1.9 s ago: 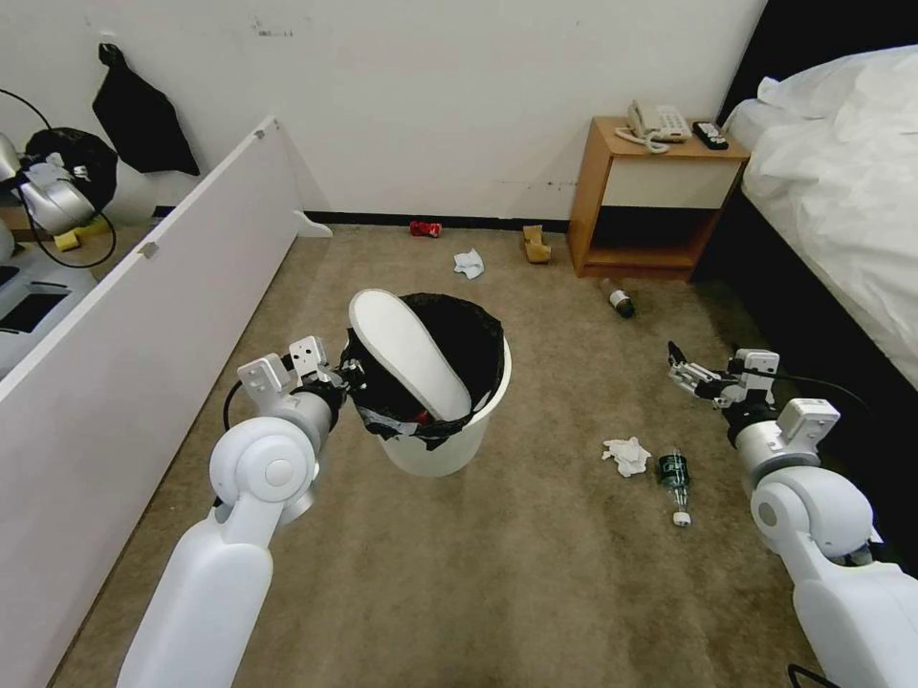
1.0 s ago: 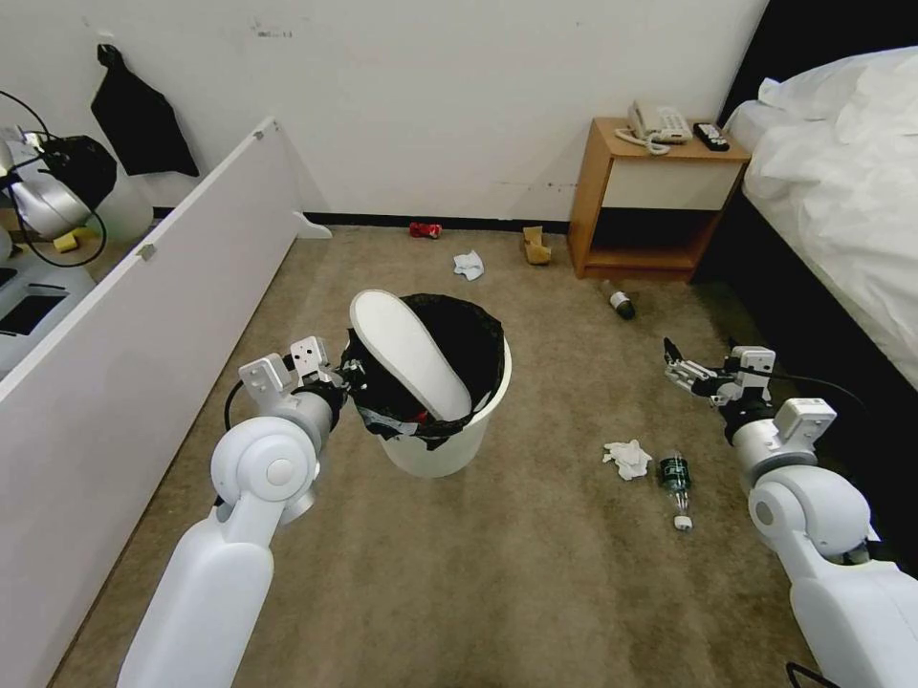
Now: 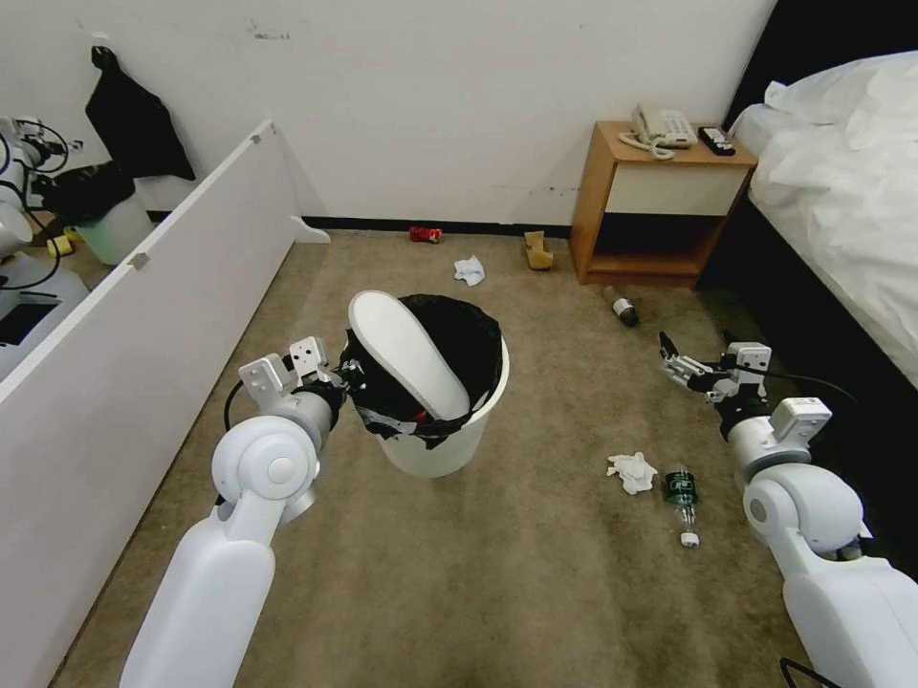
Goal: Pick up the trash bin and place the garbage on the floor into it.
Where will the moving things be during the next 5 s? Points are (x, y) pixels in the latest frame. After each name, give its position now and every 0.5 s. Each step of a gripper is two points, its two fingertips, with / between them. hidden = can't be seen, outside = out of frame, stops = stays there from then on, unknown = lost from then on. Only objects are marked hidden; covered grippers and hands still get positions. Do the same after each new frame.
white trash bin with black liner: (427, 383) (427, 383) (429, 383) (425, 383) (412, 380) (409, 382) (414, 386) (420, 388) stops
clear plastic bottle with green label: (683, 503) (703, 553) (719, 585) (719, 585) (719, 585) (719, 585) (719, 585) (719, 585) (719, 585) (720, 585) (712, 582)
crumpled white tissue: (633, 472) (648, 516) (660, 545) stops
robot's left gripper: (357, 360)/(359, 359) (357, 360)/(359, 359) (358, 359)/(361, 358) (355, 360)/(357, 359) (343, 358)/(345, 357) (338, 358)/(340, 357) (345, 365)/(347, 364) (351, 365)/(353, 364) stops
robot's right gripper: (727, 335)/(664, 335) (728, 335)/(664, 335) (731, 336)/(668, 335) (748, 370)/(682, 367) (781, 441)/(715, 438) (777, 502)/(714, 500) (769, 552)/(709, 551) (755, 576)/(698, 574) (739, 569)/(685, 566) (725, 556)/(674, 551) (717, 561)/(680, 558)

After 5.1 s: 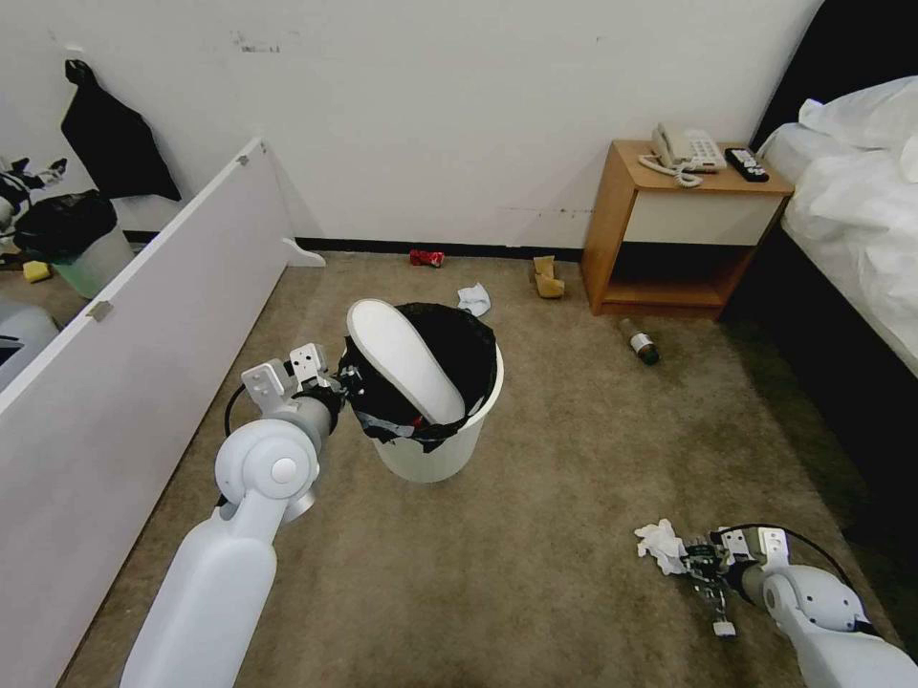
white trash bin with black liner: (423, 390) (426, 391) (427, 391) (426, 394) (432, 408) (450, 425) (472, 435) (501, 447) (522, 452) (559, 446) (577, 441)
clear plastic bottle with green label: (710, 582) (719, 573) (721, 526) (709, 472) (700, 407) (690, 347) (658, 321) (634, 323) (621, 331) (619, 342) (624, 349)
crumpled white tissue: (663, 546) (671, 542) (677, 507) (666, 454) (657, 390) (641, 334) (608, 317) (584, 326) (571, 338) (572, 350) (578, 356)
robot's left gripper: (355, 367)/(357, 366) (357, 368)/(359, 367) (359, 368)/(362, 367) (358, 371)/(360, 370) (363, 383)/(365, 382) (382, 396)/(385, 395) (406, 403)/(409, 402) (432, 410)/(434, 409) (449, 414)/(451, 413) (486, 405)/(488, 405) (505, 398)/(507, 398)
robot's right gripper: (715, 561)/(684, 558) (710, 553)/(699, 552) (715, 511)/(704, 510) (704, 451)/(693, 452) (698, 383)/(686, 385) (694, 320)/(682, 323) (650, 301)/(639, 308) (631, 301)/(622, 309) (613, 310)/(605, 318) (612, 323)/(605, 331) (617, 328)/(610, 336)

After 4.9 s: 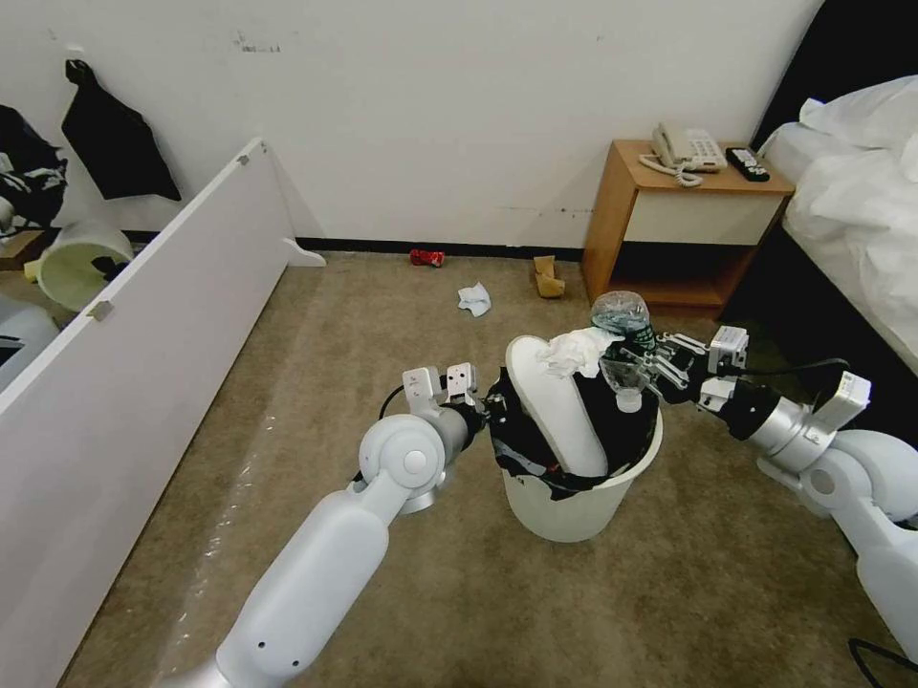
white trash bin with black liner: (577, 441) (577, 441) (574, 441) (566, 438) (559, 436) (556, 434) (556, 433) (550, 429) (539, 423) (502, 388) (460, 347)
clear plastic bottle with green label: (624, 345) (623, 362) (621, 373) hidden hidden hidden hidden hidden hidden hidden hidden
crumpled white tissue: (578, 353) (578, 368) (577, 378) (573, 393) (575, 412) (579, 432) (574, 444) (563, 443) (552, 439) (518, 411) (478, 376)
robot's left gripper: (504, 399)/(506, 399) (505, 398)/(508, 397) (501, 399)/(503, 398) (497, 398)/(499, 397) (487, 397)/(489, 396) (487, 394)/(489, 394) (487, 392)/(490, 392) (487, 393)/(490, 393) (474, 390)/(477, 390) (406, 327)/(409, 327) (361, 293)/(363, 293)
robot's right gripper: (617, 325)/(609, 334) (619, 342)/(612, 349) (611, 358)/(605, 364) (622, 351)/(601, 370) (629, 364)/(592, 397) (628, 378)/(591, 414) (640, 384)/(596, 414) (654, 372)/(606, 401) (662, 315)/(611, 346) (747, 236)/(673, 257) (791, 254)/(710, 261)

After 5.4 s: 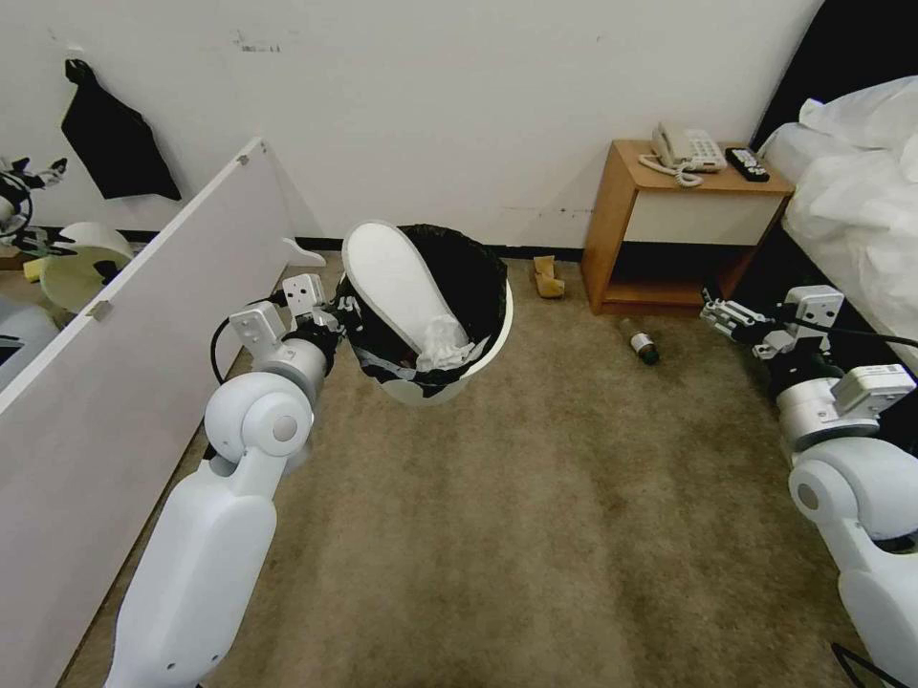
robot's right gripper: (788, 267)/(707, 272) (784, 270)/(705, 276) (779, 271)/(700, 277) (775, 271)/(697, 278) stops

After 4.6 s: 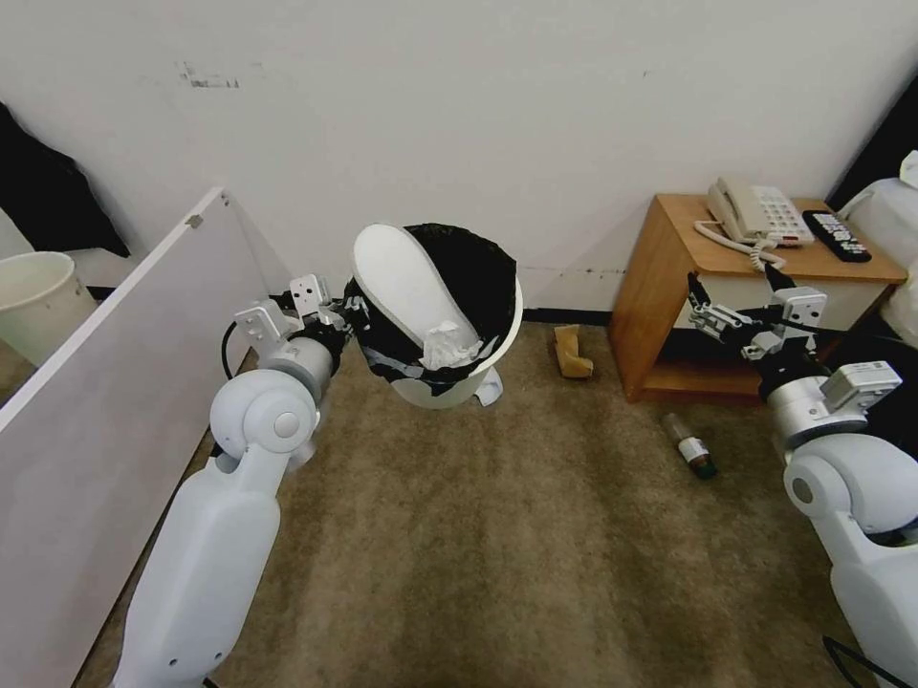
white trash bin with black liner: (435, 315) (433, 315) (433, 315) (433, 315) (433, 315) (432, 315) (432, 315) (423, 316) (412, 318) (406, 319) (403, 321)
crumpled white tissue: (450, 347) (449, 348) (449, 349) (449, 349) (449, 348) (448, 348) (448, 348) (439, 349) (428, 351) (421, 353) (419, 355)
robot's left gripper: (363, 292)/(365, 291) (362, 292)/(364, 291) (362, 292)/(364, 292) (361, 294)/(364, 293) (361, 292)/(363, 291) (361, 292)/(363, 291) (361, 293)/(363, 292) (352, 292)/(355, 292) (341, 295)/(344, 294) (331, 299)/(333, 298) (331, 301)/(333, 300)
robot's right gripper: (770, 269)/(693, 277) (768, 269)/(692, 277) (768, 269)/(692, 277) (768, 268)/(692, 276) (770, 265)/(693, 273) (771, 264)/(694, 271) (770, 262)/(694, 270) (780, 257)/(702, 269) (792, 247)/(714, 267) (771, 301)/(698, 314) (673, 346)/(621, 372)

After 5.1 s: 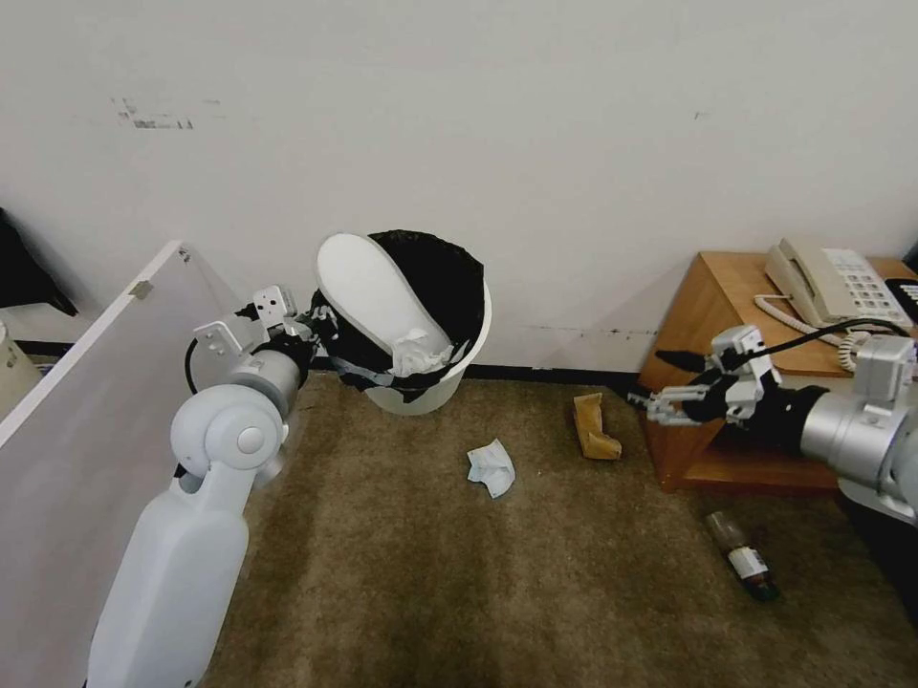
robot's right gripper: (662, 354)/(613, 384) (634, 418)/(599, 462) (647, 472)/(614, 517) (674, 490)/(639, 529) (692, 501)/(654, 533) (704, 505)/(665, 532) (716, 505)/(676, 531) (730, 507)/(688, 531) (745, 503)/(702, 526) (771, 505)/(724, 525) (779, 516)/(732, 534)

